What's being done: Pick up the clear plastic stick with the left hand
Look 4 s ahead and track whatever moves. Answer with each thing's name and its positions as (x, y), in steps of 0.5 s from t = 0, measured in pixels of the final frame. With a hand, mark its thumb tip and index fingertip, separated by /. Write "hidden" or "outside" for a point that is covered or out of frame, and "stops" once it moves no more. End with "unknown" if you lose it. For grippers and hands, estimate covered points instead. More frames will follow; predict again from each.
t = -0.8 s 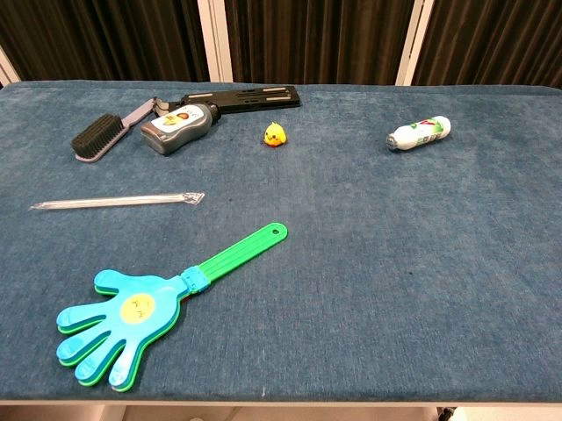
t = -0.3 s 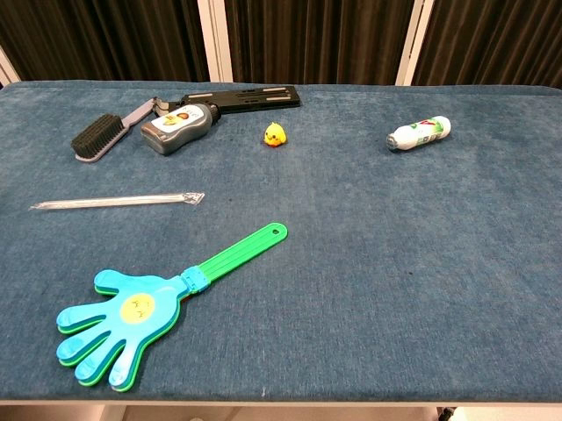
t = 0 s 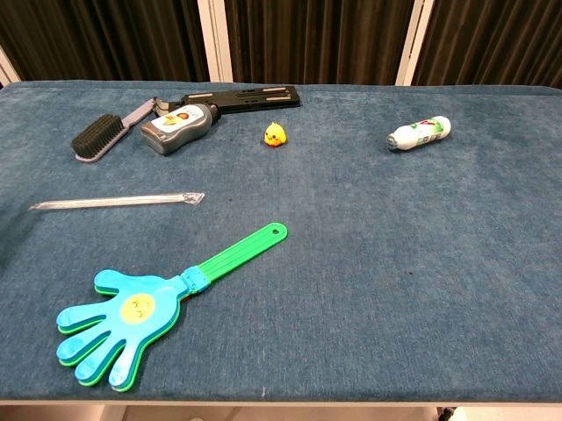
clear plastic stick: (118, 201) (118, 201) (118, 201) (118, 201) (118, 201) (118, 201) (107, 177) (97, 145) (90, 90)
left robot hand: outside (62, 207)/(98, 133) (110, 194)/(133, 160) (107, 203)/(121, 181) (110, 209)/(119, 191) (115, 208)/(122, 196) (102, 183)/(109, 171) (90, 149)/(97, 138) (81, 94)/(90, 83)

